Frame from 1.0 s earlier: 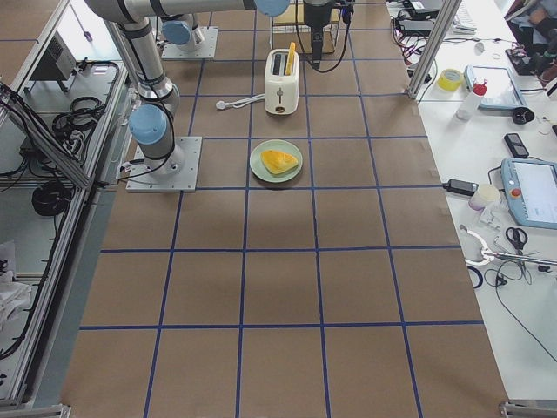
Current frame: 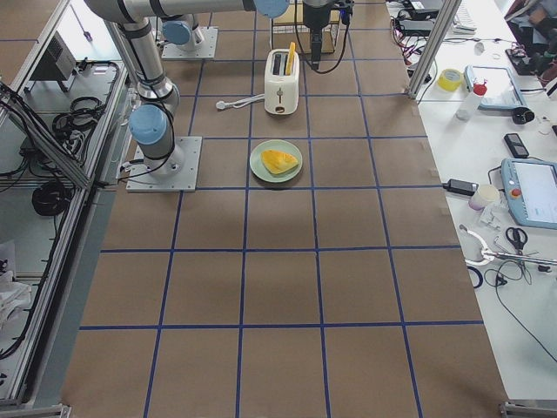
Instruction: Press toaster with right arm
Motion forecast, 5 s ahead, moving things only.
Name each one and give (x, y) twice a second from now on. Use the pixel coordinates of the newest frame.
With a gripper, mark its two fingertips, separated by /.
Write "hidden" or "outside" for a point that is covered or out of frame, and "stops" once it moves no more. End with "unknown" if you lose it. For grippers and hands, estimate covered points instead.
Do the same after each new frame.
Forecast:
black robot gripper: (315, 69)/(315, 66) (310, 69)/(311, 67) (304, 70)/(305, 68) (295, 71)/(297, 70) (289, 77)/(292, 76) (284, 83)/(287, 82) (281, 87)/(284, 87) (280, 90)/(283, 90) (280, 93)/(282, 93) (279, 96)/(282, 96) (279, 101)/(282, 101)

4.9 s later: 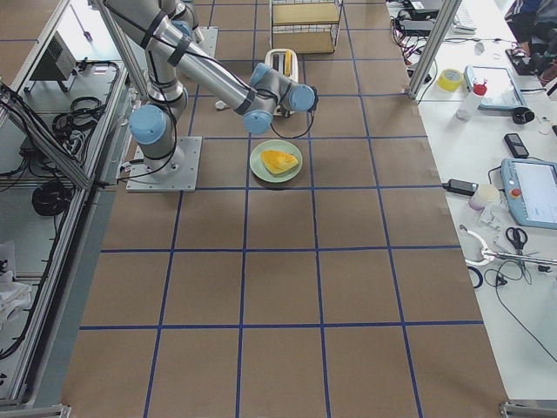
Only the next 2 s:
black robot gripper: (279, 101)/(282, 101) (279, 102)/(282, 102) (280, 101)/(282, 101) (283, 99)/(285, 99) (291, 102)/(294, 101)

